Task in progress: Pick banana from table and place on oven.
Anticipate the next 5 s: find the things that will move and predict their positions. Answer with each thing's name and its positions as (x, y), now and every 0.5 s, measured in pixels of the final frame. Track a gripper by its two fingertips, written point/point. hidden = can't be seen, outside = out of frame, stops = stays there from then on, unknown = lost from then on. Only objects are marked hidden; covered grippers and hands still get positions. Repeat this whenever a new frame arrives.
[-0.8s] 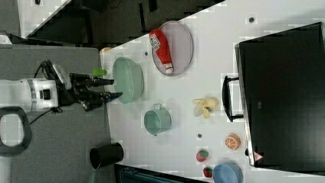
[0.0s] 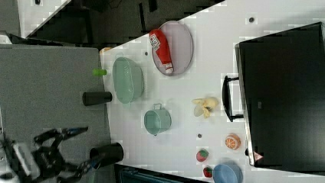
plush peeled banana: (206, 106) (206, 106) (206, 106) (206, 106) (207, 103) (188, 102) (159, 103) (128, 99) (165, 96) (226, 97) (261, 98)
black two-finger gripper: (88, 128)/(106, 155) (126, 115)/(141, 138) (163, 102)/(176, 121) (190, 98)/(202, 115) (200, 99)/(207, 111) (181, 99)/(186, 110) (151, 101)/(156, 111) (119, 97)/(125, 108) (155, 94)/(160, 106) (215, 95)/(220, 107) (250, 98)/(255, 109)

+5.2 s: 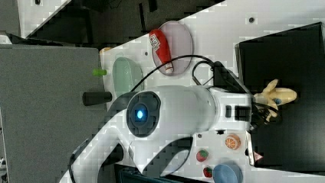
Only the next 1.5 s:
plush peeled banana: (275, 98) (270, 101) stops
black two-finger gripper: (264, 99)/(269, 110) (222, 93)/(236, 119) (157, 94)/(174, 117) (110, 95)/(130, 116)

